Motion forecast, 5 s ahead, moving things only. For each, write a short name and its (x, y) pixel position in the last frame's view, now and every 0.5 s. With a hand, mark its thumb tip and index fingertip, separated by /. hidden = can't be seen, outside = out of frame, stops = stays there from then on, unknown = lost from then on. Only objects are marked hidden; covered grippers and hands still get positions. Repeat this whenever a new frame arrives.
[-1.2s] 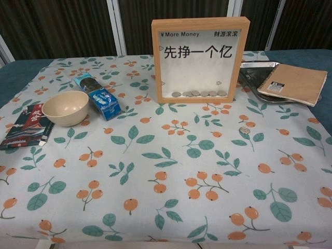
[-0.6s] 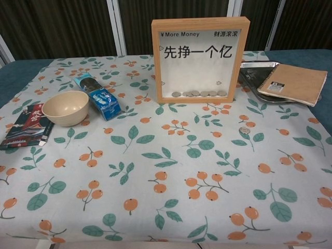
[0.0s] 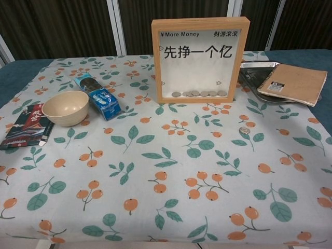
right robot hand: outside (293, 127)/(265, 81) (271, 133)/(250, 102) (262, 137)/(250, 121) (258, 139)/(247, 125) (256, 140)/(244, 125) (254, 139)/(244, 127) (253, 138)/(246, 129) (251, 136)/(246, 129) (248, 134)/(245, 129) (243, 132)/(237, 123)

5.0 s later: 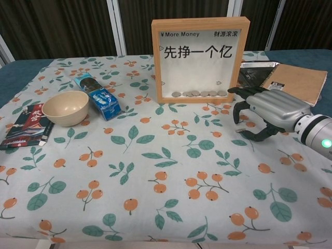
silver coin: (241, 130) (239, 129) (237, 128) (237, 124) (246, 89) (268, 10) hidden (198, 8) (195, 15) (196, 46) (197, 90)
right robot hand: (243, 132)/(237, 123) (242, 131)/(238, 124) (238, 130)/(235, 125) (238, 125)/(238, 122) (248, 89)/(247, 86) (272, 9)/(270, 4) outside (199, 7)/(199, 4) (197, 14)/(196, 9) (197, 15)/(196, 10) outside

